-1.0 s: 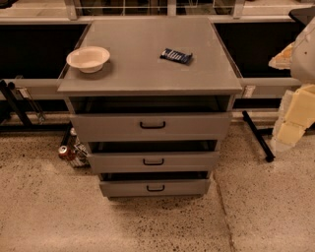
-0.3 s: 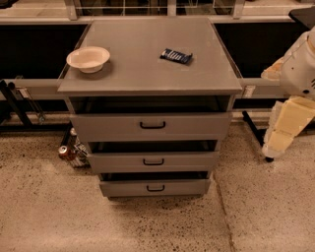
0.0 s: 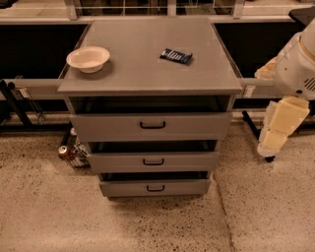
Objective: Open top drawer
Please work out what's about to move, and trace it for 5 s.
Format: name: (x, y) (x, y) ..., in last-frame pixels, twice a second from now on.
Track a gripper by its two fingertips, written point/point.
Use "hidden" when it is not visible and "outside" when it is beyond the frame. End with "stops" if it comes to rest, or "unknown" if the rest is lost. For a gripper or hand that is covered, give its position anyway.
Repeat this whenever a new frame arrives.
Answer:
robot gripper: (255, 75)/(264, 154) (224, 91)/(239, 165) (206, 103)/(222, 174) (204, 107)/(220, 176) (198, 114)/(213, 178) (192, 117)/(207, 178) (188, 115)/(203, 171) (185, 113)/(200, 166) (186, 110)/(201, 160) (185, 108)/(200, 157) (183, 107)/(197, 154)

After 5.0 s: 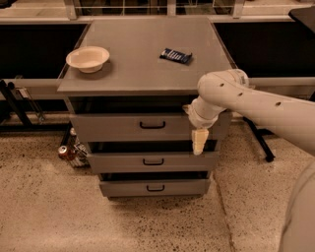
gray top drawer: (151, 121) (151, 123) (151, 126) (151, 128) (151, 128) (151, 128) (151, 129) (151, 129) (151, 129) (151, 131) (151, 136)
robot gripper: (183, 107)/(197, 154) (183, 113)/(193, 146) (184, 119)/(189, 138) (184, 121)/(188, 136) (184, 121)/(188, 136) (184, 118)/(191, 141) (183, 109)/(199, 155) (181, 112)/(199, 159) (180, 116)/(199, 162) (179, 126)/(198, 170) (180, 135)/(194, 167)

